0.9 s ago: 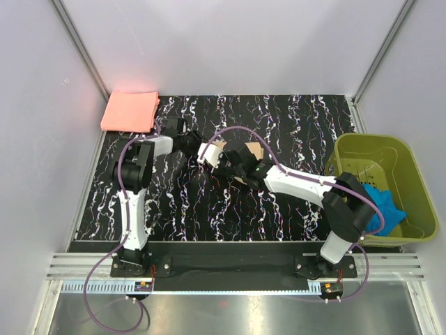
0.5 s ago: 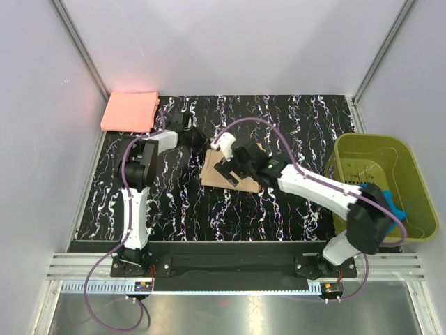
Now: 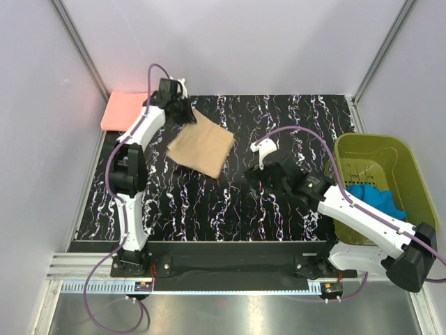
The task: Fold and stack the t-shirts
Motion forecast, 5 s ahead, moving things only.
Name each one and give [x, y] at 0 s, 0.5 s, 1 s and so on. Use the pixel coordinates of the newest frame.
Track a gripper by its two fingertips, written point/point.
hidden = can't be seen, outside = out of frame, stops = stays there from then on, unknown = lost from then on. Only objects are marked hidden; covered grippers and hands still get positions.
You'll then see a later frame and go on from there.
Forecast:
tan folded t-shirt: [201, 144] [173, 122] [158, 115] [148, 114] [142, 111] [139, 106] [136, 103] [135, 103] [133, 106] [128, 110] [125, 112]
robot's left gripper: [194, 122]/[195, 122] [165, 89]/[165, 89] [151, 89]/[151, 89] [138, 87]/[139, 87] [133, 85]/[133, 86] [131, 81]/[131, 81] [127, 77]/[128, 77] [125, 77]/[126, 78] [124, 81]/[125, 81] [109, 87]/[126, 87] [111, 79]/[134, 77]
robot's right gripper: [251, 185]/[272, 173] [254, 193]/[274, 181] [254, 189]/[273, 177] [250, 188]/[269, 176] [250, 188]/[269, 177] [250, 188]/[269, 177] [250, 189]/[269, 177] [250, 192]/[269, 180] [247, 191]/[266, 180] [246, 190]/[264, 181] [248, 181]/[269, 174]

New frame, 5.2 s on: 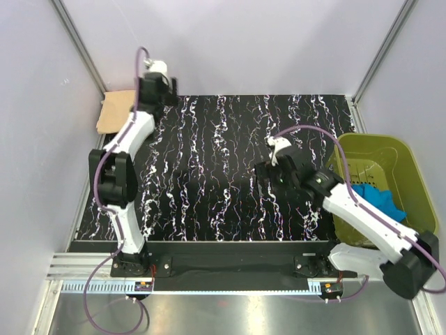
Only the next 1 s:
robot's left gripper: [148, 97]/[171, 97] [202, 161]/[219, 160] [192, 190]/[188, 194]
robot's right gripper: [255, 187]/[277, 181] [260, 199]/[277, 203] [266, 201]/[273, 213]

